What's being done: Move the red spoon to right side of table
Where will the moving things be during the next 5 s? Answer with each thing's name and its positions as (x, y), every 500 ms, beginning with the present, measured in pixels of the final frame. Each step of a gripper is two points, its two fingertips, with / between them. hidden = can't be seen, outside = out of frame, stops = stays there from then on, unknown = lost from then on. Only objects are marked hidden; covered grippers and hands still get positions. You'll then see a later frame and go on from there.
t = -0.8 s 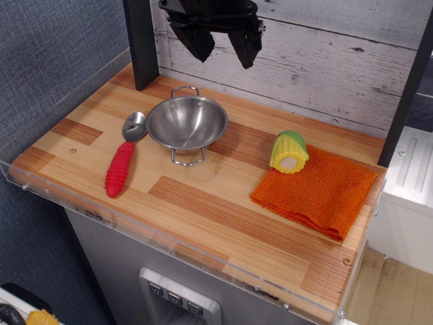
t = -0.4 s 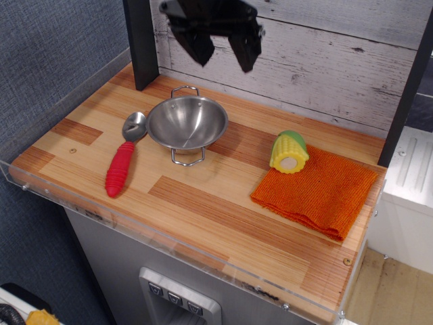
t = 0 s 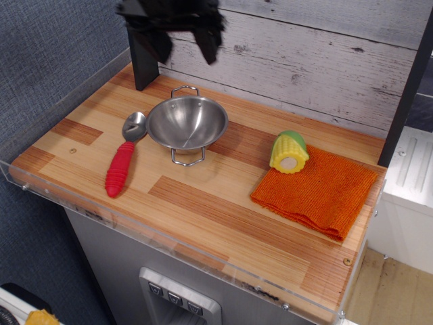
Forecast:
red-handled metal spoon: (124, 155) (124, 155) (124, 155) (124, 155) (125, 154) (118, 155) (108, 155) (103, 151) (97, 129) (116, 97) (190, 86)
black robot gripper: (164, 63)/(211, 64) (110, 91)/(164, 85) (56, 119)/(116, 107) (63, 162)/(117, 152) (75, 181)/(125, 173) (82, 189)/(129, 182) (88, 188)/(124, 183) (89, 182)/(118, 179) (85, 161)/(114, 157) (104, 132)/(135, 129) (171, 122)/(202, 123)

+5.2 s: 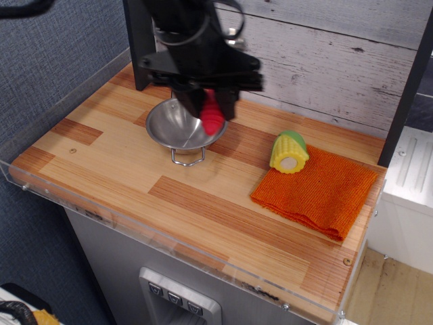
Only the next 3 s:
red-handled metal spoon: (219, 81) (273, 124) (304, 166) (296, 195) (294, 202) stops
folded orange cloth: (316, 189) (316, 189) (316, 189) (304, 182) stops
black robot gripper: (198, 118)/(229, 120) (247, 158)/(279, 163) (273, 197)/(305, 206) (264, 224)/(294, 233) (258, 230)/(295, 242) (251, 206)/(297, 220) (247, 191)/(298, 207)

